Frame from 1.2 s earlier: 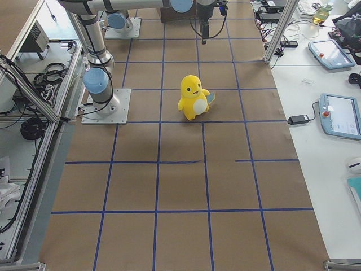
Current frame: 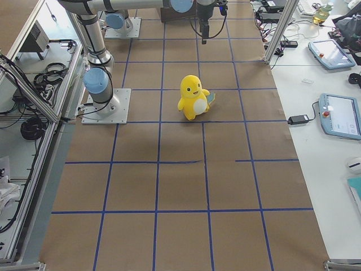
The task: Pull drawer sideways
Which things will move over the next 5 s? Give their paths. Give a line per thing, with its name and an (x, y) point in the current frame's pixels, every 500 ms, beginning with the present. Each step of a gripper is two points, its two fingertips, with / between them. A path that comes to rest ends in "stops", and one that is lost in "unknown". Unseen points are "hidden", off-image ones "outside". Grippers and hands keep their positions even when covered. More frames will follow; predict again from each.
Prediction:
robot's left gripper: outside outside/(197, 2) outside/(198, 7) outside/(194, 8) outside/(191, 7) outside/(193, 9) outside/(191, 11) outside/(189, 10) outside/(189, 9) stops

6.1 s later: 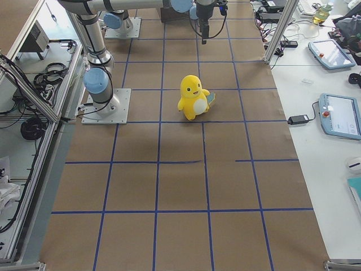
robot's left gripper: outside/(189, 5) outside/(190, 4) (190, 0)/(190, 3) (191, 0)/(191, 3) (192, 1)/(191, 4) (193, 2)/(193, 5) (194, 3)/(193, 6) (194, 5)/(193, 8) stops

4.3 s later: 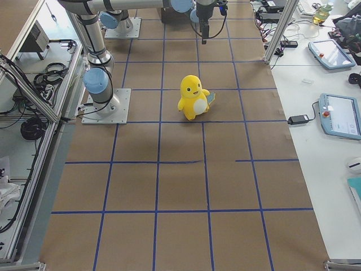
robot's left gripper: (195, 6)/(194, 9) (196, 6)/(195, 9) (196, 8)/(195, 11) (197, 10)/(196, 13) (197, 8)/(195, 14) (198, 3)/(195, 16) outside/(197, 12) outside/(194, 2) outside outside outside

